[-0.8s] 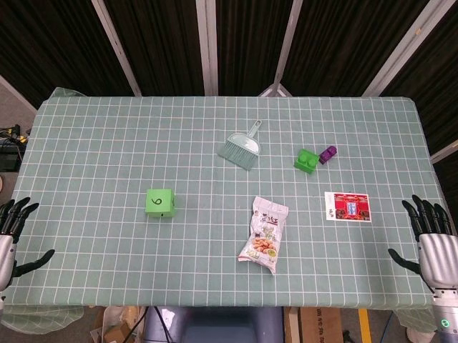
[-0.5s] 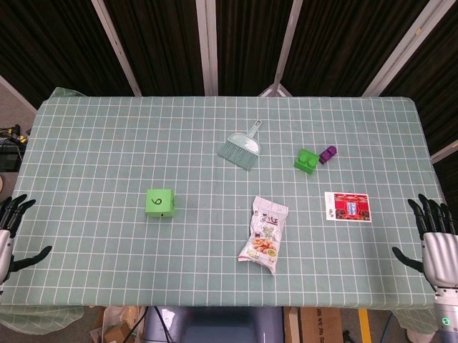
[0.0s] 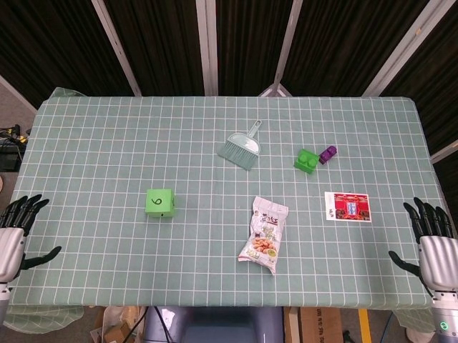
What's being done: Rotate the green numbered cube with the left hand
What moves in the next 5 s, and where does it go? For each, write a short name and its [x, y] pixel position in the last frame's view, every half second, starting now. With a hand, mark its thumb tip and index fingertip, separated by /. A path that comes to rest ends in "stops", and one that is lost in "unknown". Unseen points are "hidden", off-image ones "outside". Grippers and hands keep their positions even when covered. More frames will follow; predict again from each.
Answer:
green numbered cube: [160, 203] [160, 203] [160, 203] [160, 203] [160, 203] [162, 204] [169, 205] [175, 206] [180, 204] [184, 199] [182, 192]
left robot hand: [60, 247]/[49, 201] [68, 219]/[72, 183] [92, 211]/[107, 194] [111, 216]/[123, 199] [125, 221]/[137, 203] [135, 228]/[146, 208] [146, 234]/[159, 214] [162, 239]/[174, 218] [173, 237]/[184, 216] [181, 230]/[192, 207] [182, 218]/[192, 196]
right robot hand: [390, 252]/[404, 204] [386, 253]/[399, 205] [381, 254]/[394, 206] [383, 253]/[396, 205] [384, 253]/[397, 204] [385, 252]/[399, 204] [387, 251]/[403, 203] [388, 251]/[404, 203] [388, 251]/[405, 203] [387, 251]/[402, 203] [385, 251]/[399, 204]

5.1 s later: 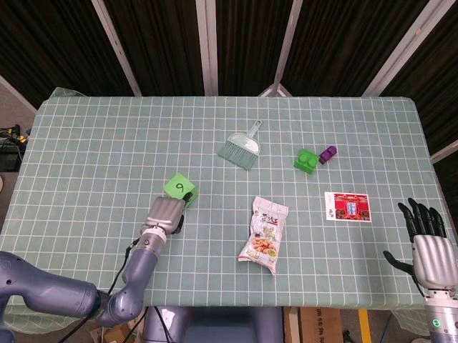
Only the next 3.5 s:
green numbered cube: [181, 190] [180, 189] [171, 184] [166, 180] stops
left robot hand: [182, 216]/[191, 194] [182, 216]/[190, 193] [175, 207]/[182, 184] [172, 201]/[177, 178] [172, 199]/[175, 177] [195, 189]/[205, 166] [108, 199]/[107, 156] [56, 246]/[45, 206]
right robot hand: [384, 252]/[399, 204] [384, 252]/[399, 204] [383, 253]/[397, 205] [381, 254]/[394, 206] [380, 255]/[392, 207] [380, 256]/[392, 207] [378, 257]/[389, 209] [382, 256]/[396, 208]

